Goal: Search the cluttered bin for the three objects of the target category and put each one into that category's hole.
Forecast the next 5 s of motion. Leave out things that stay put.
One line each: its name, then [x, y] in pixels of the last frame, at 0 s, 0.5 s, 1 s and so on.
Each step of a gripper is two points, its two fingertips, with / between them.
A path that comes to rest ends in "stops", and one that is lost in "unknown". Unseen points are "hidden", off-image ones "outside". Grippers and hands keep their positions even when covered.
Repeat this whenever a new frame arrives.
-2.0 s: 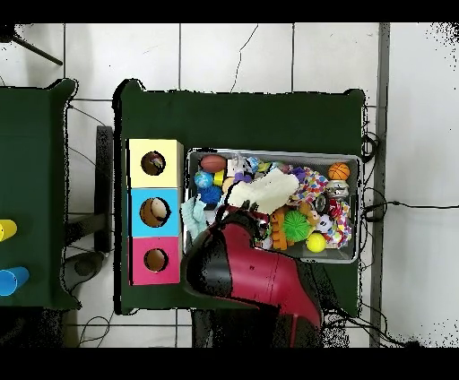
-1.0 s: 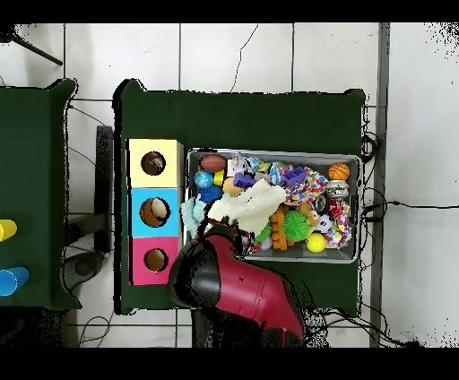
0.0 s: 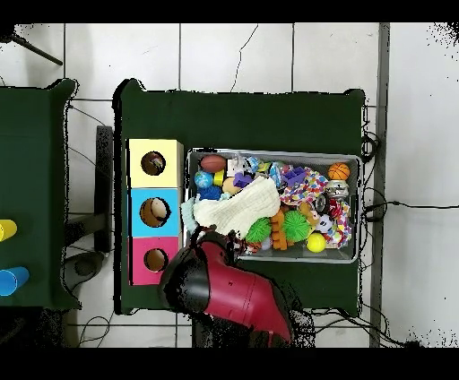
purple toy block: [294, 176] [294, 176] [294, 176] [294, 176] [294, 176] [294, 176] [294, 176] [294, 176] [296, 177] [299, 173] [304, 170]
gripper: [222, 225]/[237, 230] [264, 214]/[279, 220] [307, 201]/[322, 208] [302, 193]/[317, 199] [292, 183]/[306, 188] [288, 177]/[302, 181] [287, 181]/[300, 185] [279, 189]/[292, 194] [279, 191]/[292, 196] [292, 196]/[293, 196] [299, 196]/[299, 196]

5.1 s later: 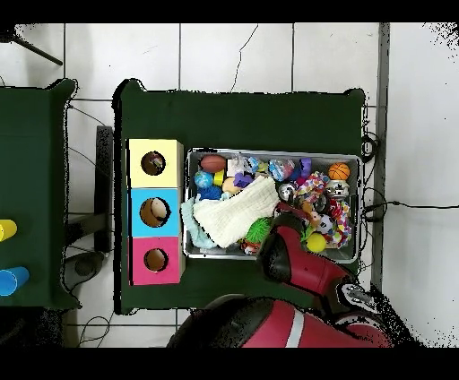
colourful polka-dot cloth: [310, 189] [305, 184] [290, 177] [272, 179] [236, 183] [199, 182] [184, 178] [183, 150] [174, 136] [152, 142] [137, 151]
gripper: [299, 197]/[299, 197] [293, 193]/[293, 193] [286, 193]/[286, 193] [265, 198]/[265, 198] [230, 198]/[230, 198] [186, 200]/[186, 200] [175, 190]/[175, 190] [176, 161]/[176, 161] [164, 148]/[164, 148] [134, 160]/[134, 160] [123, 162]/[123, 162]

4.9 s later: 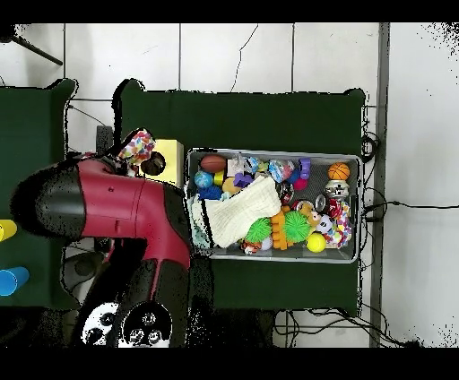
colourful polka-dot cloth: [136, 149] [141, 156] [142, 156] [143, 157] [154, 159] [166, 146] [148, 149] [133, 149] [132, 148] [145, 146] [153, 150]
gripper: [124, 161]/[124, 161] [128, 167]/[128, 167] [135, 170]/[135, 170] [142, 174]/[142, 174] [171, 179]/[171, 179] [192, 158]/[192, 158] [177, 160]/[177, 160] [153, 167]/[153, 167] [147, 169]/[147, 169] [166, 161]/[166, 161] [167, 157]/[167, 157]

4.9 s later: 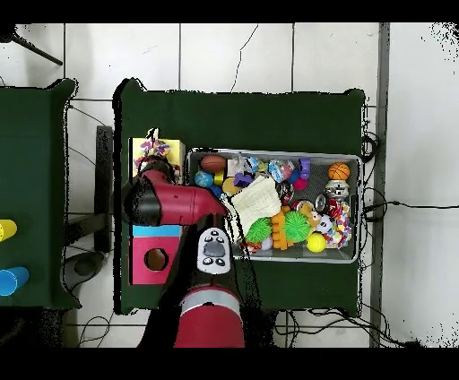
gripper: [167, 157]/[167, 157] [167, 154]/[167, 154] [167, 153]/[167, 153] [161, 152]/[169, 153] [161, 154]/[169, 156] [169, 158]/[169, 158] [168, 159]/[168, 159] [165, 166]/[165, 166] [176, 168]/[176, 168] [182, 173]/[182, 173] [160, 178]/[160, 178]

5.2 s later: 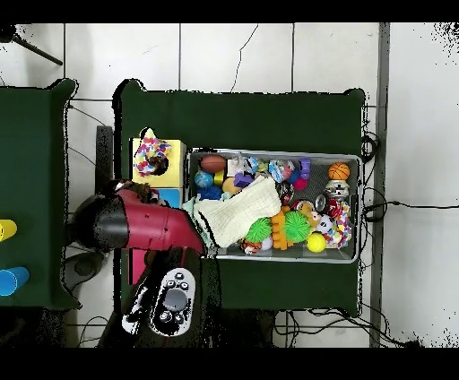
colourful polka-dot cloth: [152, 152] [152, 152] [152, 151] [153, 150] [154, 149] [154, 147] [157, 144] [160, 141] [163, 139] stops
gripper: [148, 183]/[148, 183] [138, 183]/[138, 183] [148, 169]/[148, 169] [150, 167]/[150, 167] [150, 164]/[150, 164] [151, 161]/[151, 161] [153, 155]/[153, 155] [155, 148]/[155, 148] [158, 146]/[158, 146] stops

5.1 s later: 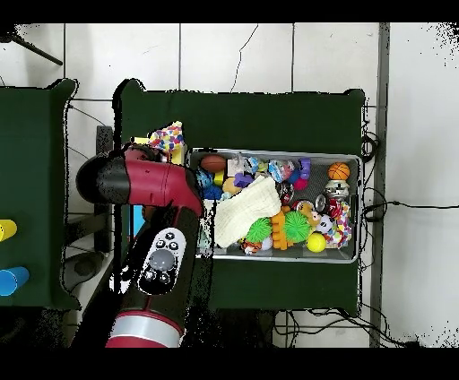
colourful polka-dot cloth: [166, 139] [166, 139] [167, 140] [172, 141] [176, 143] [178, 143] [178, 143] [176, 143] [175, 143] [171, 143] [167, 143]
gripper: [160, 148]/[160, 148] [160, 148]/[160, 148] [160, 148]/[160, 148] [166, 152]/[166, 152] [169, 153]/[169, 153] [171, 151]/[171, 151] [170, 151]/[170, 151] [168, 151]/[168, 151] [167, 151]/[167, 151] [164, 153]/[164, 153] [150, 168]/[150, 168]

